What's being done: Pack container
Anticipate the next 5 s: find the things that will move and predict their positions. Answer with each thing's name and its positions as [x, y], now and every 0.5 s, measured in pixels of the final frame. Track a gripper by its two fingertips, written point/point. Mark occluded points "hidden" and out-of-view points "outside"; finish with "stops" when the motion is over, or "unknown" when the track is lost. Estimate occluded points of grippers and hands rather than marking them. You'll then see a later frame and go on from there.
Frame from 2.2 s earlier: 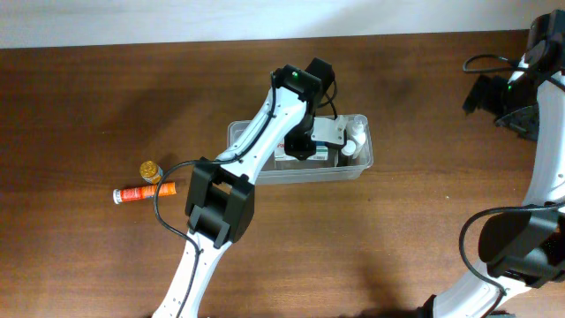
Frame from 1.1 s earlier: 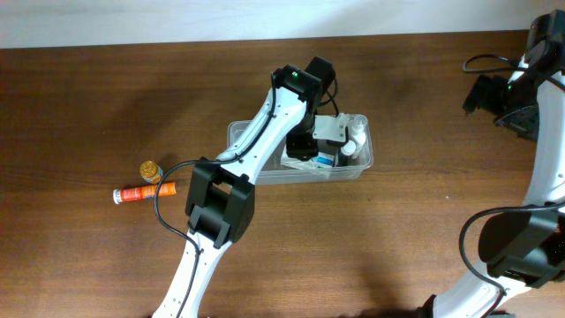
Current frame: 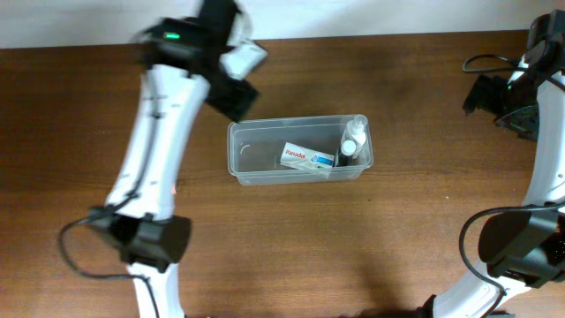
robot's left gripper: [208, 95]/[241, 115] [91, 110]/[150, 110] [76, 162]/[123, 140] [105, 183]/[143, 160] [123, 198]/[150, 166] [133, 198]/[151, 161] [136, 198]/[151, 161] [131, 210]/[148, 172] [121, 224]/[134, 184] [123, 222]/[134, 183] [127, 228]/[138, 189]

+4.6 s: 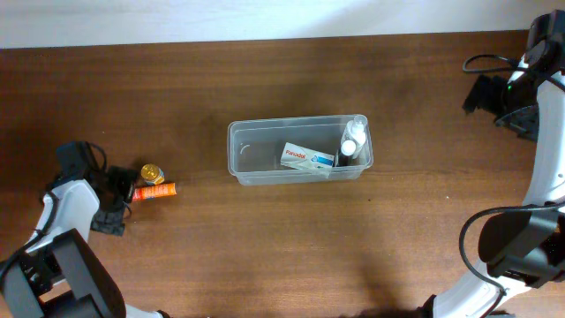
orange tube with white cap: [145, 193] [146, 199] [147, 205] [147, 202] [147, 198] [146, 195] [143, 185] [144, 162] [159, 120] [221, 112] [280, 110]
robot's left gripper: [123, 222]/[134, 183] [127, 228]/[138, 190] [127, 221]/[139, 187] [140, 211]/[148, 192] [142, 198]/[146, 191] [145, 197]/[150, 190] [136, 179]/[143, 173] [128, 172]/[136, 166] [153, 118]/[162, 115] [227, 95]/[238, 96] [279, 102]/[287, 108]

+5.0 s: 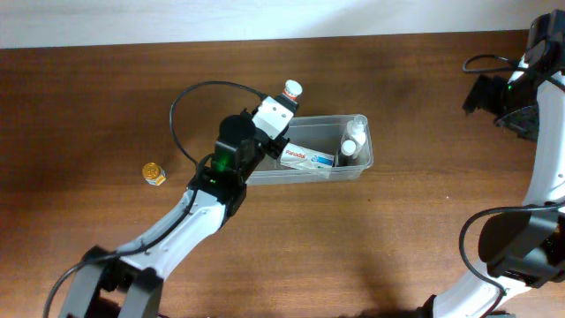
orange tube with white cap: [280, 110] [287, 125] [294, 129] [305, 145] stops
robot's left gripper: [279, 102]/[287, 108] [288, 116]/[293, 125] [297, 120]/[300, 132] [293, 107]/[304, 134] [239, 101]/[279, 124] [125, 154]/[173, 146] [126, 163]/[169, 150] [130, 172]/[168, 155] [139, 174]/[175, 159] [143, 174]/[176, 161] [151, 171]/[168, 165]

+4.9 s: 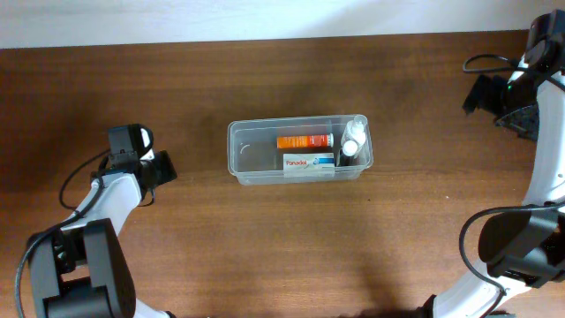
small jar with gold lid: hidden hidden [165, 172] hidden hidden hidden hidden hidden hidden [251, 161] [251, 161]
robot's left gripper: [151, 171]/[168, 164] [154, 171]/[170, 165] [155, 169]/[171, 163] [150, 171]/[173, 165] [154, 176]/[175, 170] [156, 165]/[170, 162] [195, 122]/[210, 125] [245, 130]/[260, 138] [251, 148]/[264, 155] [249, 146]/[268, 156] [244, 130]/[269, 142]

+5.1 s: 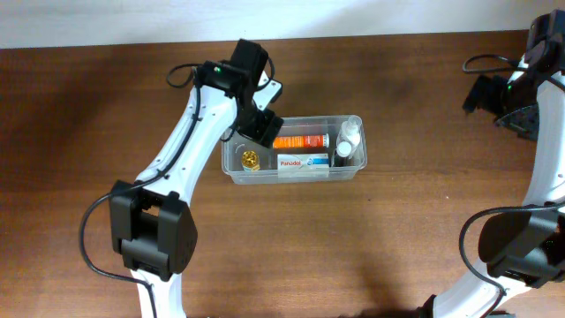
robot's left gripper: [240, 125]/[272, 140] [211, 130]/[255, 151] [195, 151]/[242, 173] [190, 117]/[236, 133] [174, 151]/[219, 169] [171, 184]/[218, 201] [162, 197]/[209, 209] [150, 200]/[198, 207] stops

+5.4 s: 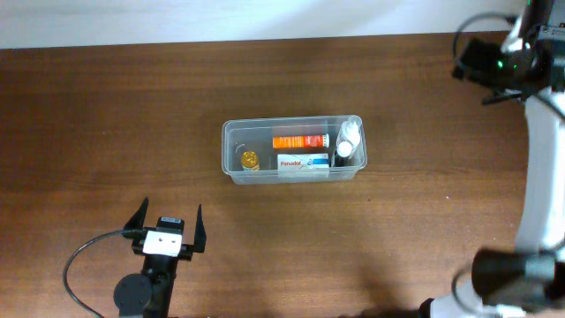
robot's right gripper: [455, 54]/[504, 71] [427, 81]/[493, 71] [400, 170]/[453, 160] [385, 195]/[432, 184] [382, 198]/[427, 188] [382, 198]/[427, 188] [382, 198]/[427, 188] [382, 198]/[427, 188] [387, 197]/[433, 188] stops

